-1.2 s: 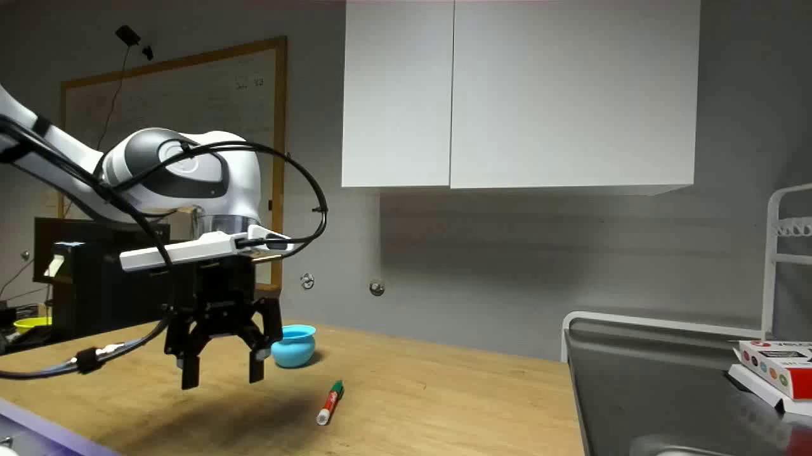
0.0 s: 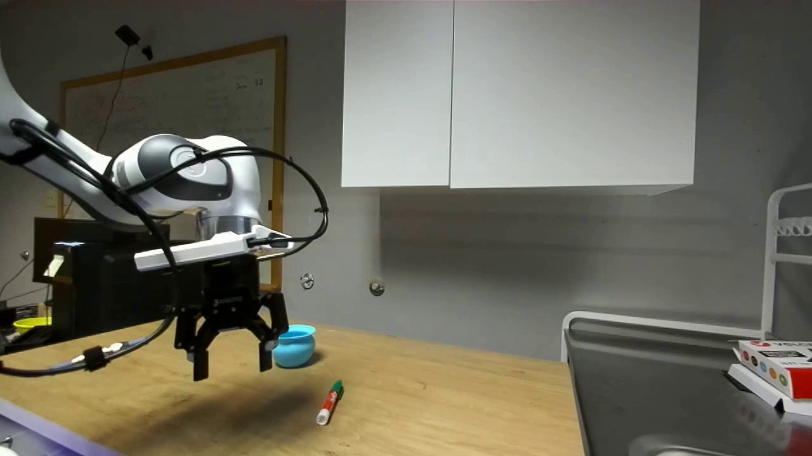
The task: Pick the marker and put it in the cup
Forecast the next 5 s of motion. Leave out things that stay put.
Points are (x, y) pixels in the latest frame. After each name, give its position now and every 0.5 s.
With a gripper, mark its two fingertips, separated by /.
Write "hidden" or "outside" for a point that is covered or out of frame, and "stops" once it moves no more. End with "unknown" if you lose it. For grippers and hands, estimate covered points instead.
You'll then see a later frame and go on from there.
red marker with green cap: (331, 402) (331, 402) (331, 402) (331, 402) (332, 402) (345, 401) (356, 399) (358, 389) (348, 358) (330, 315) (301, 301)
gripper: (265, 371)/(204, 382) (299, 350)/(245, 363) (332, 359)/(283, 367) (356, 377)/(308, 382) (373, 398)/(325, 402) (372, 405)/(340, 407) (364, 404)/(354, 405) (365, 396)/(355, 397) (356, 362)/(347, 363) (339, 315)/(331, 316) (307, 302)/(300, 304)

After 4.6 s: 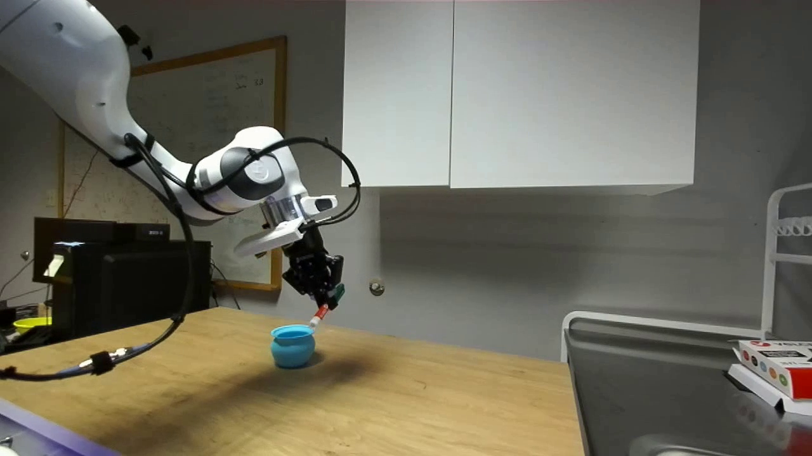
red marker with green cap: (326, 307) (295, 300) (265, 302) (275, 300) (284, 297) (292, 297) (304, 305) (315, 311) (320, 317) (317, 321) (339, 348)
gripper: (334, 308)/(327, 310) (300, 302)/(294, 304) (267, 302)/(261, 305) (272, 304)/(267, 307) (290, 294)/(285, 297) (295, 297)/(290, 300) (309, 306)/(304, 308) (322, 311)/(318, 313) (325, 316)/(320, 318) (321, 318)/(316, 320) (321, 314)/(305, 320)

